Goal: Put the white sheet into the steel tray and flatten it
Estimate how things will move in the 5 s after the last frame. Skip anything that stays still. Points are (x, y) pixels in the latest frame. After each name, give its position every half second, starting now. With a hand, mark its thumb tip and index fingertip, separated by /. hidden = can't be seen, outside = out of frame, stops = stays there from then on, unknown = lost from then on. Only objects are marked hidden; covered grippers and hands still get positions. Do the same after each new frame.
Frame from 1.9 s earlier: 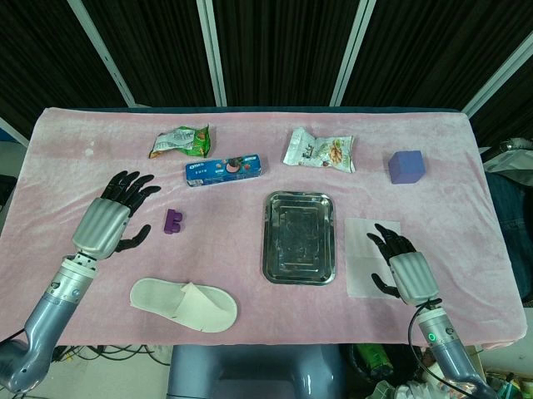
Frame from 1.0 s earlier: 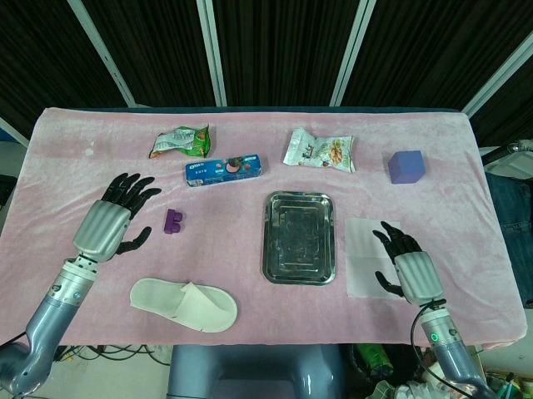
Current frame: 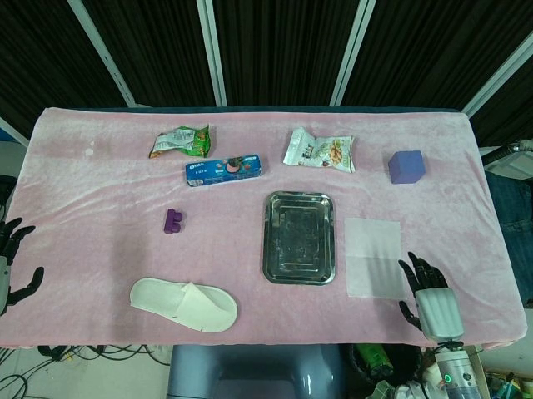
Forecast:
white paper sheet: (375, 259) (375, 259) (375, 259) (375, 259) (375, 259) (374, 258) (370, 253) (344, 247) (323, 241) (312, 238) (306, 237)
left robot hand: (41, 268)/(35, 228) (37, 269)/(33, 229) (41, 269)/(37, 229) (42, 270)/(39, 230) (41, 271)/(39, 232) (41, 271)/(39, 232) (45, 269)/(43, 231) (51, 271)/(50, 233) (49, 272)/(47, 234) stops
right robot hand: (401, 302)/(399, 261) (404, 303)/(403, 262) (400, 303)/(398, 265) (396, 299)/(392, 271) (393, 297)/(392, 281) (390, 296)/(391, 288) (386, 291)/(388, 287) (365, 282)/(366, 279) (344, 276)/(346, 273) (329, 273)/(331, 270) (319, 274)/(323, 270)

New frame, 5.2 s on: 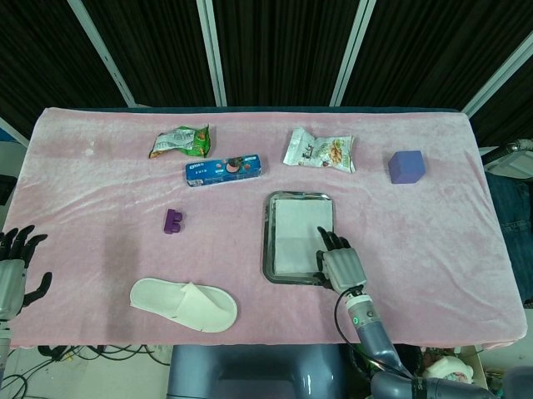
right robot hand: (316, 274)/(321, 269) (311, 273)/(316, 269) (311, 274)/(316, 270) (311, 275)/(314, 267) (310, 275)/(308, 259) (312, 277)/(304, 245) (317, 274)/(308, 237) (309, 260)/(300, 230) (300, 256)/(290, 230) (299, 258)/(289, 235) (301, 259)/(289, 238)

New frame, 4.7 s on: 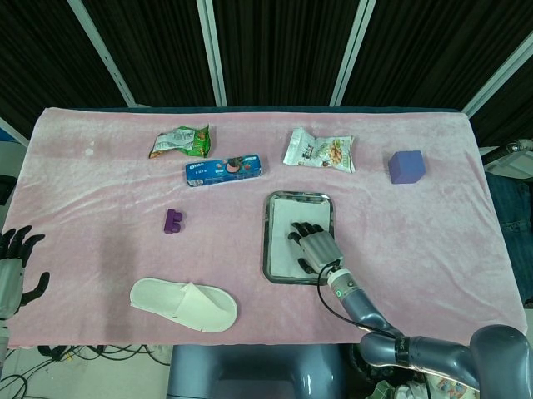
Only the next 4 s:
right robot hand: (300, 259)/(289, 238) (301, 259)/(290, 238) (301, 258)/(290, 237) (300, 257)/(288, 237) (297, 258)/(285, 238) (299, 255)/(287, 233) (323, 253)/(312, 226) (390, 262)/(388, 226) (440, 275)/(447, 234)

